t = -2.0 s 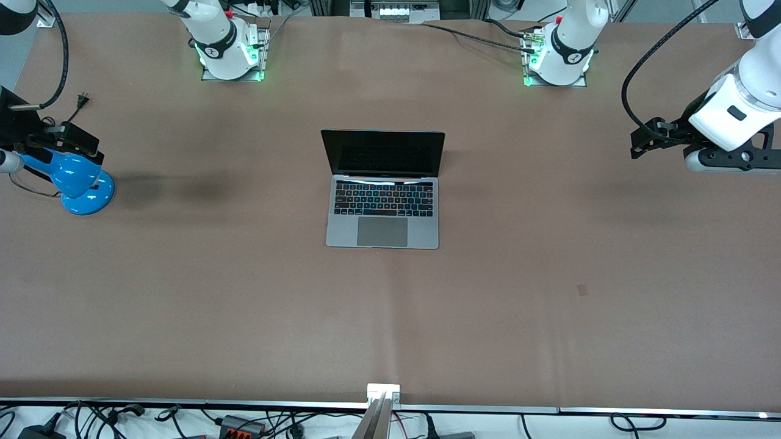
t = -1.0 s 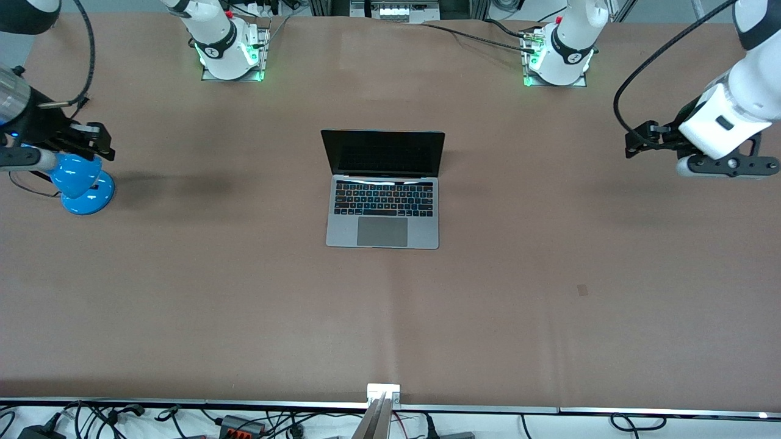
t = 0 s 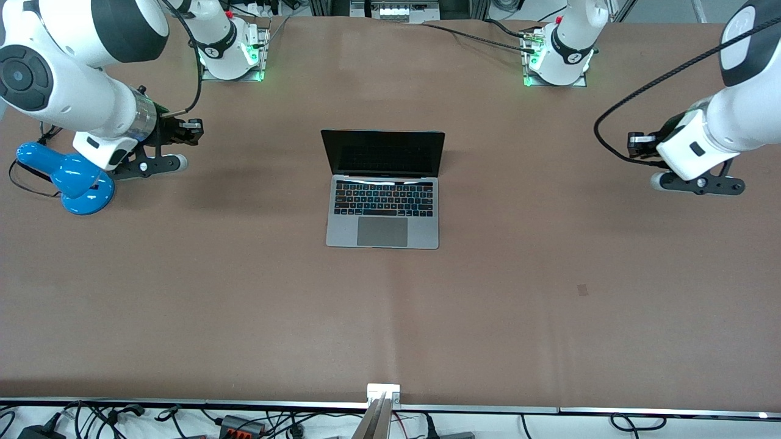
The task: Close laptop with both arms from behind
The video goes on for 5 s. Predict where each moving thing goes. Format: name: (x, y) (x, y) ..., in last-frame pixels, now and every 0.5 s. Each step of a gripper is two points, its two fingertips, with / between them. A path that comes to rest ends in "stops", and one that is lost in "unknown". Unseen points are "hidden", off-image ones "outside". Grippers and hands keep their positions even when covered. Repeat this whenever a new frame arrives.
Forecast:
silver laptop: (383, 189) (383, 189) (383, 189) (383, 189) (383, 189) (383, 189) (383, 191) (383, 197) (383, 208) stops
robot's left gripper: (630, 150)/(641, 151) (589, 124)/(589, 124) (541, 88)/(542, 88) (493, 65)/(493, 65) (458, 77)/(458, 77) (434, 97)/(434, 97) (424, 124)/(424, 124) (417, 137)/(417, 137) (418, 162)/(418, 162) (425, 190)/(426, 190) (430, 219)/(430, 219)
robot's right gripper: (194, 141)/(194, 141) (228, 126)/(229, 126) (278, 113)/(278, 113) (323, 97)/(323, 97) (332, 116)/(333, 115) (329, 120)/(330, 120) (329, 128)/(330, 128) (329, 140)/(330, 140) (335, 159)/(335, 159) (334, 181)/(335, 181) (335, 199)/(335, 199)

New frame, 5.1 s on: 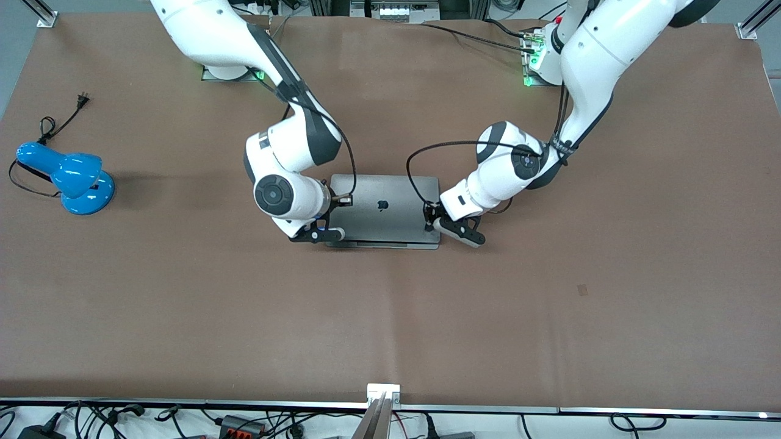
robot's left gripper: (428, 224)/(428, 224) (423, 228)/(423, 228) (423, 229)/(423, 230) (427, 235)/(427, 235) (434, 221)/(434, 221) (466, 182)/(467, 182) (509, 162)/(519, 168) (539, 163)/(577, 180) (612, 167)/(661, 178) (649, 179)/(700, 177) (646, 158)/(695, 159)
robot's right gripper: (336, 204)/(337, 204) (340, 215)/(340, 215) (341, 215)/(341, 215) (342, 219)/(343, 219) (323, 222)/(323, 222) (287, 224)/(297, 224) (212, 217)/(250, 222) (115, 219)/(160, 223) (50, 206)/(97, 211) (38, 201)/(89, 203) (33, 189)/(85, 191)

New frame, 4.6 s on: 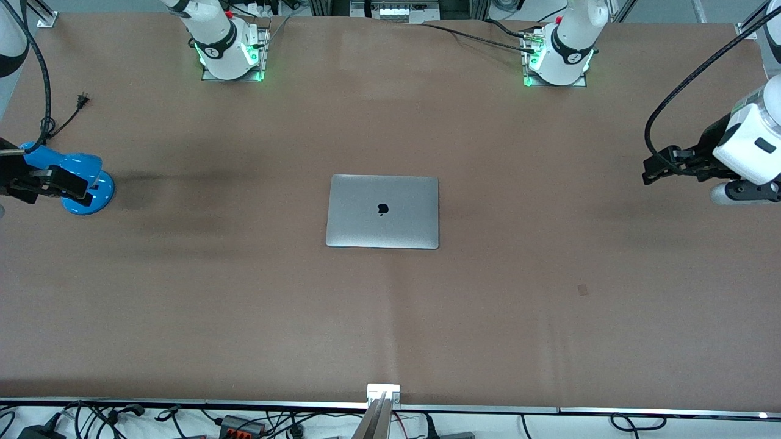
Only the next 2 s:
robot's left gripper: (645, 178)/(695, 175) (645, 156)/(695, 157) (639, 155)/(689, 156) stops
robot's right gripper: (37, 199)/(88, 202) (35, 187)/(86, 189) (50, 161)/(99, 163) (60, 145)/(107, 147) (60, 144)/(107, 146)

